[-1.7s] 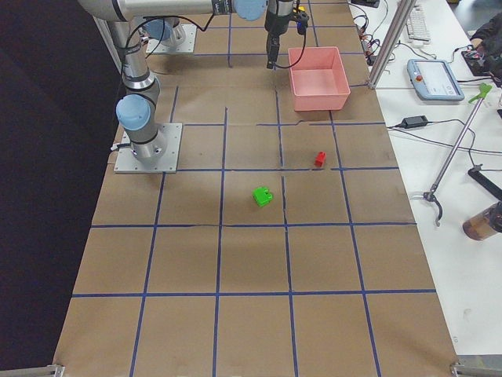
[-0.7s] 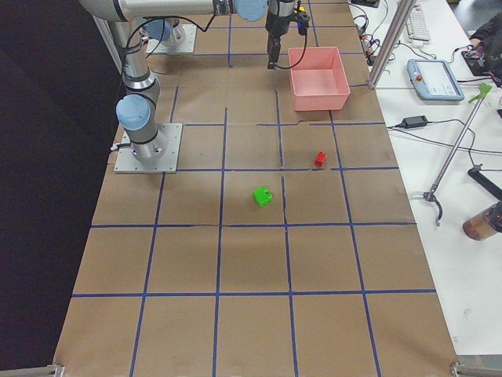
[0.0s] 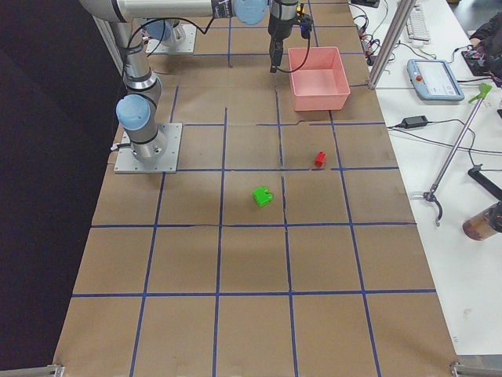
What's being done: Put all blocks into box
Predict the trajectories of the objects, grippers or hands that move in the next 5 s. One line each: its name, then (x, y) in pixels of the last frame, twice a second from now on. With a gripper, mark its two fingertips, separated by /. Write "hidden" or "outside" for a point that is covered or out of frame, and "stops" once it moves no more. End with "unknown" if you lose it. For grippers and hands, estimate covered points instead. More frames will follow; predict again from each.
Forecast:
green block: (263, 196) (263, 196) (263, 196) (263, 196) (263, 196) (263, 196) (263, 196) (263, 196) (262, 196) (269, 188) (281, 175)
blue block: hidden hidden hidden (256, 8) (256, 8) (256, 8) (256, 8) (256, 7) (256, 6) (271, 16) (294, 32)
robot's left gripper: outside/(269, 5) outside outside outside (259, 2)/(270, 6) (255, 4)/(266, 9) (256, 5)/(266, 10) (258, 6)/(265, 10) (260, 5)/(267, 8) (277, 6)/(287, 8) (298, 15)/(310, 15)
robot's right gripper: (275, 62)/(276, 78) (276, 88)/(281, 107) (265, 134)/(274, 156) (252, 162)/(262, 184) (247, 173)/(256, 194) (248, 183)/(257, 203) (253, 183)/(261, 203) (259, 187)/(268, 206) (260, 187)/(269, 205) (260, 187)/(269, 205) (268, 185)/(276, 198)

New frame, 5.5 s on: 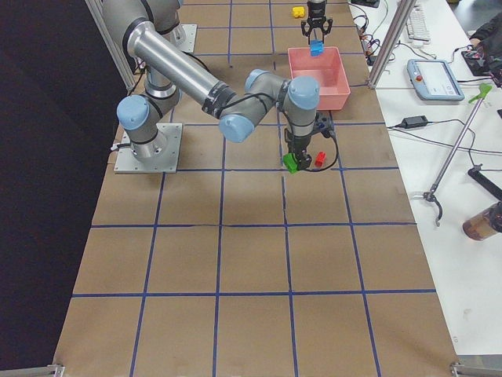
green block: (292, 163) (299, 123) (305, 93) (310, 84) (315, 76) (316, 79) (315, 87) (315, 87) (315, 87) (315, 87) hidden
blue block: (316, 48) (310, 64) (305, 75) (305, 75) (305, 75) (305, 75) (305, 75) (305, 75) hidden hidden (305, 75)
robot's left gripper: (310, 40)/(322, 39) (309, 58)/(321, 57) (306, 60)/(323, 58) (307, 42)/(324, 40) (295, 17)/(308, 21) (287, 3)/(295, 9) outside/(294, 7) (295, 2)/(297, 10) (299, 4)/(301, 11) (299, 7)/(302, 14) (298, 10)/(301, 17)
robot's right gripper: (289, 162)/(297, 176) (303, 116)/(308, 130) (307, 88)/(309, 101) (313, 83)/(314, 95) (321, 66)/(321, 77) (320, 71)/(320, 81) (322, 70)/(321, 84) (328, 68)/(327, 83) (333, 90)/(335, 108) (325, 112)/(333, 130) (323, 126)/(339, 140)

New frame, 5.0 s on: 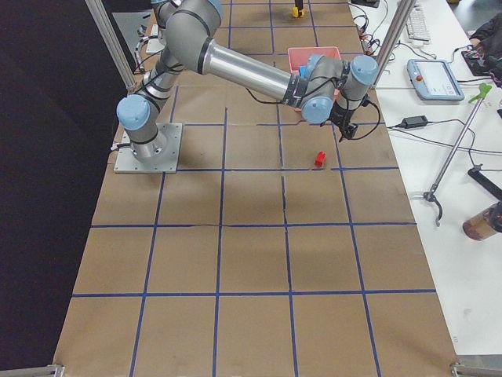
red block: (320, 159) (320, 159) (320, 159) (320, 159) (326, 155) (332, 150) (338, 145) (333, 119) (329, 96) (324, 80) (321, 79)
yellow block: (298, 12) (296, 11) (296, 9) (299, 6) (308, 25) (318, 44) (327, 63) (328, 77) (329, 87) stops
robot's left gripper: (298, 10)/(301, 17) (296, 13)/(298, 18) (291, 10)/(294, 15) (297, 8)/(303, 13) (305, 26)/(316, 27) (319, 52)/(331, 51) (323, 65)/(336, 64) (324, 65)/(342, 61) (321, 45)/(337, 43) (306, 19)/(316, 24) (289, 4)/(291, 14)
robot's right gripper: (323, 126)/(339, 140) (323, 139)/(343, 149) (314, 150)/(334, 158) (312, 152)/(332, 160) (317, 159)/(327, 162) (322, 158)/(329, 161) (336, 144)/(344, 148) (337, 117)/(341, 123) (331, 97)/(333, 103) (324, 77)/(325, 83) (318, 77)/(318, 82)

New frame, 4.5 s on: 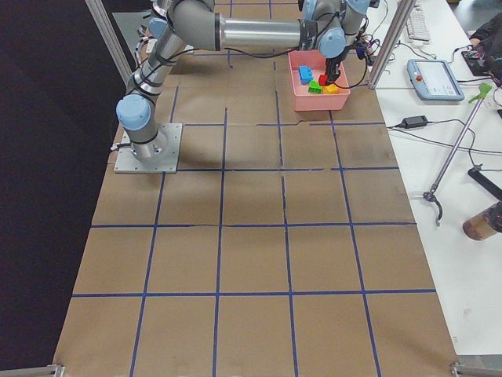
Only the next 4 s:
red block: (324, 80) (321, 79) (318, 77) (315, 76) hidden hidden hidden hidden hidden
robot's left gripper: (306, 19)/(316, 24) (289, 4)/(291, 14) outside/(273, 4) outside/(263, 1) outside/(264, 1) outside outside outside outside
robot's right gripper: (324, 77)/(325, 83) (318, 77)/(318, 82) (318, 71)/(319, 83) (316, 69)/(317, 82) (310, 67)/(310, 80) (324, 64)/(325, 78) (334, 57)/(337, 71) (325, 58)/(330, 72) (289, 56)/(292, 70)

